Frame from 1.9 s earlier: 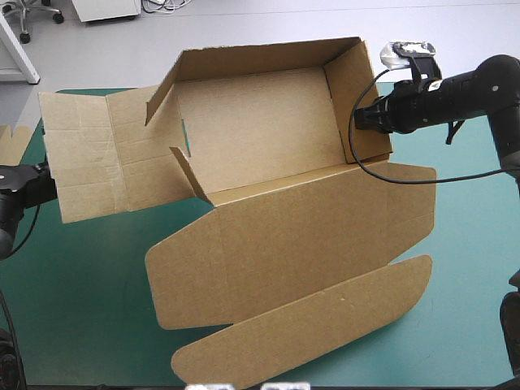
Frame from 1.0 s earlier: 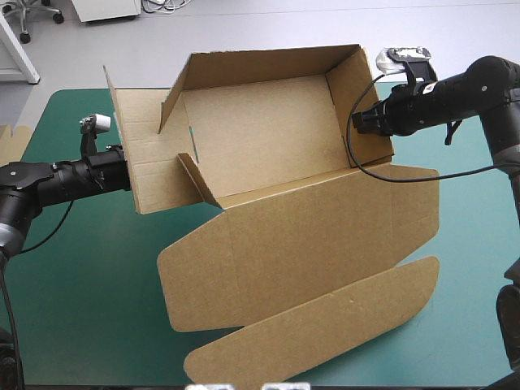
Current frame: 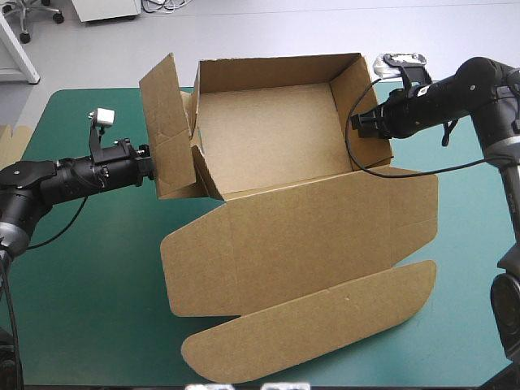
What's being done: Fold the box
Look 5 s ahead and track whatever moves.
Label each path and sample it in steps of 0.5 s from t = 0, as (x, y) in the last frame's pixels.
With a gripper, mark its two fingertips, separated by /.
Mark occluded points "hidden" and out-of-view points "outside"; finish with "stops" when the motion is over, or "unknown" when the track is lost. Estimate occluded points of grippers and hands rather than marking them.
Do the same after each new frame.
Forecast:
brown cardboard box: (282, 210) (296, 228) (298, 230) (298, 230) (299, 230) (299, 230) (278, 238) (280, 240) (285, 241) (272, 242) (269, 247)
left gripper: (196, 152)/(196, 155) (200, 142)/(200, 147) (205, 142)/(205, 148) (213, 144)/(212, 150) (224, 147)/(219, 152) (235, 150)/(226, 154) (208, 156)/(195, 158) (208, 163)/(195, 165) (216, 167)/(201, 168) (214, 164)/(198, 165) (210, 169)/(195, 170)
right gripper: (341, 135)/(347, 134) (343, 145)/(349, 144) (344, 147)/(350, 146) (345, 147)/(350, 146) (345, 147)/(351, 146) (345, 147)/(351, 146) (326, 155)/(332, 155) (324, 157)/(330, 156) (327, 159)/(333, 158) (322, 164)/(328, 163) (320, 168)/(326, 167)

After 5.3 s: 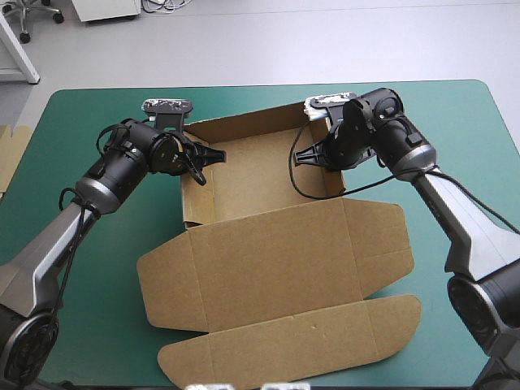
brown cardboard box: (271, 252) (284, 249) (267, 245) (258, 249) (252, 253) (253, 256) (259, 262) (265, 262) stops
left gripper: (208, 173)/(193, 175) (211, 173)/(200, 175) (203, 164)/(195, 165) (194, 167)/(186, 167) (188, 170)/(181, 171) (190, 173)/(183, 174) (196, 178)/(189, 178) (203, 180)/(195, 180) (203, 180)/(195, 180) (207, 180)/(193, 179) (214, 174)/(190, 173)
right gripper: (320, 170)/(326, 169) (327, 165)/(333, 164) (322, 168)/(327, 167) (313, 172)/(319, 171) (307, 176)/(313, 175) (307, 178)/(312, 177) (310, 180)/(316, 180) (315, 180)/(321, 180) (315, 180)/(321, 180) (311, 184)/(325, 181) (305, 180)/(332, 176)

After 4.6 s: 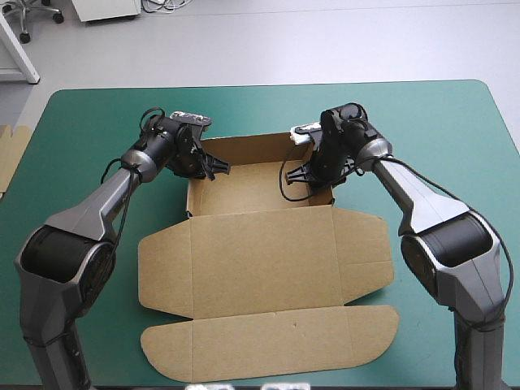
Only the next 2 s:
brown cardboard box: (265, 261) (265, 260) (264, 254) (260, 247) (260, 243)
left gripper: (209, 180)/(192, 179) (216, 172)/(189, 171) (214, 166)/(188, 164) (210, 156)/(184, 153) (206, 149)/(180, 145)
right gripper: (310, 185)/(326, 182) (303, 178)/(334, 173) (303, 167)/(334, 162) (304, 158)/(335, 153) (305, 148)/(336, 143)

